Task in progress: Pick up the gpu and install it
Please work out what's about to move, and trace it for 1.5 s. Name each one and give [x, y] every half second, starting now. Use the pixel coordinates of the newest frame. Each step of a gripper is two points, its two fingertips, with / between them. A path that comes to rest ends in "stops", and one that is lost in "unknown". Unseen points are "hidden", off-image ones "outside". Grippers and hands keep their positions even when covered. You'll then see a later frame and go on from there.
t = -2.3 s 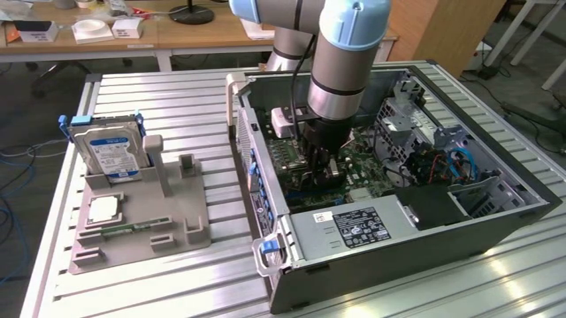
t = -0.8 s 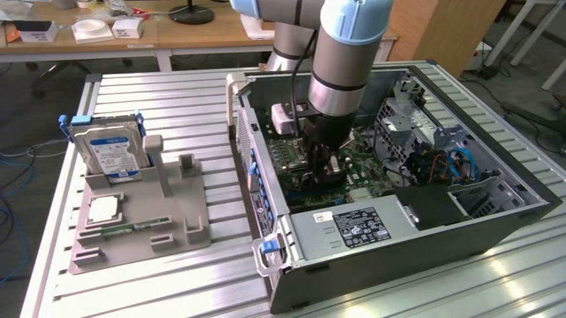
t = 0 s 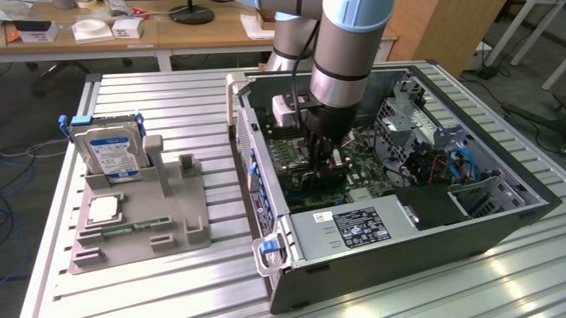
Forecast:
gripper: [312, 174]/[317, 184] [314, 169]/[318, 179] [315, 165]/[320, 175] [317, 168]/[318, 171]

